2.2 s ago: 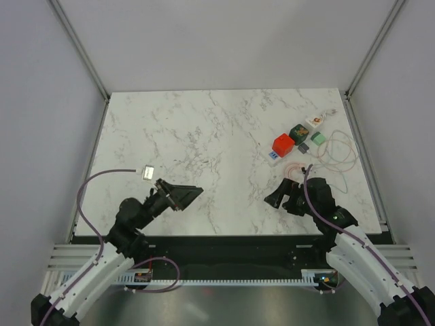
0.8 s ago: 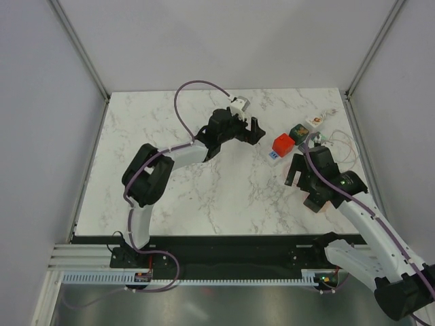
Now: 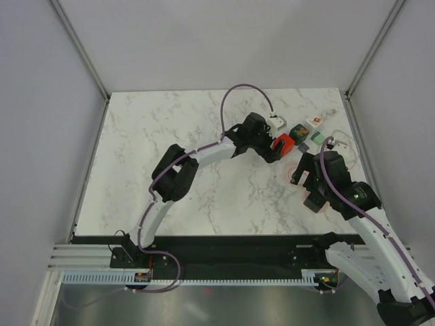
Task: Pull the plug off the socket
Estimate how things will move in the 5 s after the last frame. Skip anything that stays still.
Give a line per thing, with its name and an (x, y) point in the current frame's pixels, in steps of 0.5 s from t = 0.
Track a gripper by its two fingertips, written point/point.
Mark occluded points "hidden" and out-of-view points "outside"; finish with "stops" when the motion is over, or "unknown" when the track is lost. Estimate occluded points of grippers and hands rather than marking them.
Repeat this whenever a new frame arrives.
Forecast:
red cube plug: (283, 145) (283, 145) (283, 145) (274, 152) (258, 165) (245, 174) (241, 178) (241, 181) (241, 184) stops
dark green cube plug: (299, 134) (299, 134) (299, 134) (290, 141) (273, 151) (258, 159) (254, 163) (255, 166) (255, 169) stops
white cube plug: (314, 122) (314, 122) (314, 122) (305, 129) (288, 139) (271, 144) (267, 148) (268, 151) (268, 153) stops
white power strip: (294, 141) (294, 141) (294, 141) (285, 148) (267, 159) (253, 167) (250, 171) (250, 174) (250, 177) stops
light green charger: (318, 139) (318, 139) (318, 139) (309, 145) (294, 154) (280, 158) (275, 162) (275, 165) stops
small grey charger: (303, 147) (303, 147) (303, 147) (295, 154) (280, 164) (267, 171) (263, 175) (263, 178) (264, 181) hidden hidden
thin pink and teal cables: (336, 155) (336, 155) (336, 155) (333, 156) (326, 158) (320, 160) (317, 161) stops
robot's left gripper: (267, 144)/(279, 158) (266, 146)/(278, 159) (264, 150)/(276, 162) (262, 153)/(273, 164) (238, 174)/(250, 185) (224, 184)/(239, 193) (223, 188)/(238, 198) (222, 190)/(240, 201) (219, 181)/(237, 192) (234, 167)/(249, 180) (233, 179)/(247, 194)
robot's right gripper: (294, 175)/(318, 183) (295, 175)/(319, 184) (295, 176)/(318, 184) (283, 185)/(307, 190) (273, 189)/(295, 192) (267, 178)/(287, 181) (266, 182)/(285, 187) (265, 179)/(284, 185) (263, 182)/(281, 188) (259, 180)/(275, 186) (260, 181)/(271, 186)

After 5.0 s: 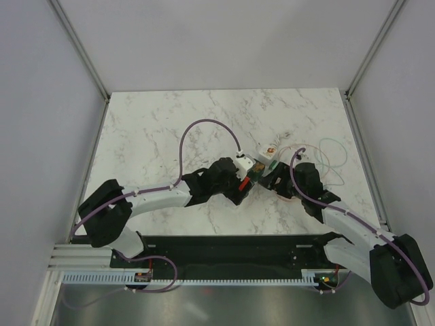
red cube plug: (241, 185) (241, 185) (241, 185) (241, 185) (241, 185) (241, 185) (241, 186) (242, 186) (243, 186) (243, 185) (227, 174)
white cube plug: (268, 154) (268, 154) (268, 154) (268, 154) (267, 154) (262, 153) stops
robot's left gripper: (233, 179)/(247, 194) (235, 181)/(247, 193) (235, 181)/(247, 193) (236, 181)/(247, 193) (235, 181)/(247, 193) (232, 182)/(244, 194) (233, 181)/(245, 191) (233, 182)/(245, 193) (233, 182)/(246, 192) (237, 182)/(250, 194) (215, 167)/(229, 174)
robot's right gripper: (260, 180)/(272, 186) (260, 181)/(264, 182) (253, 186)/(258, 188) (254, 181)/(258, 183) (252, 183)/(254, 185) (250, 184)/(251, 185) (250, 183)/(251, 183) (249, 183)/(250, 184) (250, 183)/(251, 184) (250, 184)/(252, 185) (251, 185)/(254, 186)

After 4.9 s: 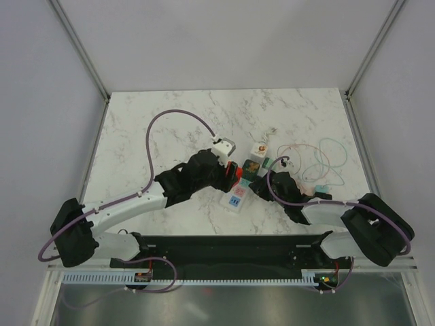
red cube plug: (233, 175) (175, 161) (159, 150) (157, 156) stops
robot's left gripper: (222, 169)/(236, 178) (167, 158)/(182, 158) (152, 149)/(167, 149) (151, 157)/(165, 157) (142, 148)/(164, 147) (171, 141)/(193, 146) (221, 162)/(239, 175) (241, 159)/(260, 172) (247, 162)/(263, 173) (250, 164)/(263, 172) (248, 166)/(265, 176)
robot's right gripper: (251, 185)/(254, 186) (254, 189)/(259, 191) (250, 191)/(257, 193) (253, 190)/(262, 192) (254, 194)/(265, 196) (259, 192)/(272, 195) (273, 178)/(284, 182) (269, 172)/(278, 176) (270, 169)/(278, 173) (267, 169)/(273, 172) (265, 169)/(270, 172)

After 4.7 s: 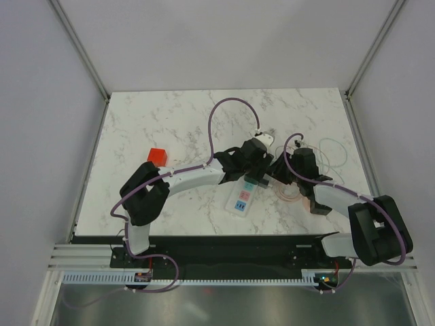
dark green cube plug: (254, 173) (254, 173) (254, 173) (254, 173) (255, 173) (254, 173) (254, 173) (257, 177) (240, 167) (213, 161) (186, 163)
robot's left gripper: (249, 164)/(263, 172) (249, 167)/(264, 177) (250, 168)/(263, 177) (251, 168)/(264, 177) (253, 168)/(266, 178) (252, 169)/(265, 178) (249, 169)/(263, 176) (251, 171)/(264, 181) (245, 156)/(259, 165) (189, 157)/(203, 160) (174, 156)/(189, 160)

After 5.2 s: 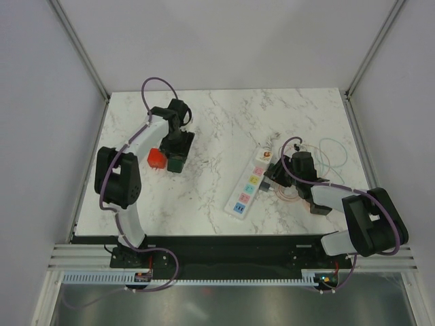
robot's left gripper: (170, 158)/(184, 162) (169, 161)/(183, 164) (164, 153)/(185, 158) (177, 131)/(199, 135) (230, 149)/(249, 160) (251, 151)/(270, 162) (257, 153)/(276, 164) (259, 153)/(272, 160) (263, 153)/(278, 161) (263, 154)/(278, 164) (264, 156)/(276, 164)
robot's right gripper: (266, 173)/(271, 176) (266, 173)/(271, 176) (265, 173)/(270, 175) (264, 173)/(270, 176) (277, 164)/(285, 167) (285, 161)/(293, 165) (280, 160)/(287, 163) stops

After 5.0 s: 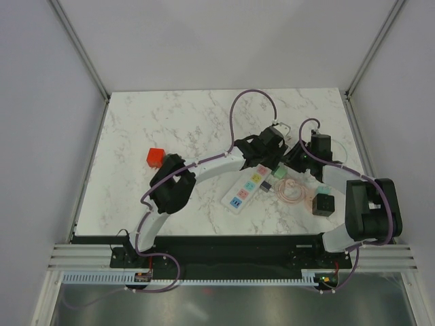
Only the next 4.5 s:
white power strip: (252, 182) (252, 182) (251, 182) (251, 183) (251, 183) (251, 183) (244, 187) (241, 189) (244, 191) (244, 191)
light green charger: (279, 173) (279, 173) (279, 174) (279, 175) (278, 174) (277, 174) (271, 177) (270, 179) stops
small grey charger: (266, 186) (265, 186) (265, 188) (265, 188) (264, 188) (264, 188) (257, 191) (255, 193) stops
robot's left gripper: (264, 156)/(276, 164) (264, 156)/(276, 164) (264, 157)/(277, 165) (265, 157)/(277, 165) (264, 157)/(277, 165) (260, 155)/(272, 161) (251, 158)/(263, 164) (252, 162)/(264, 170) (253, 156)/(265, 162) (246, 153)/(258, 159)
robot's right gripper: (281, 159)/(285, 162) (280, 162)/(284, 166) (281, 153)/(285, 156) (279, 159)/(283, 162) (279, 159)/(283, 161) (278, 158)/(282, 160) (273, 161)/(276, 164) (275, 162)/(278, 165) (279, 163)/(283, 165) (281, 162)/(287, 166)

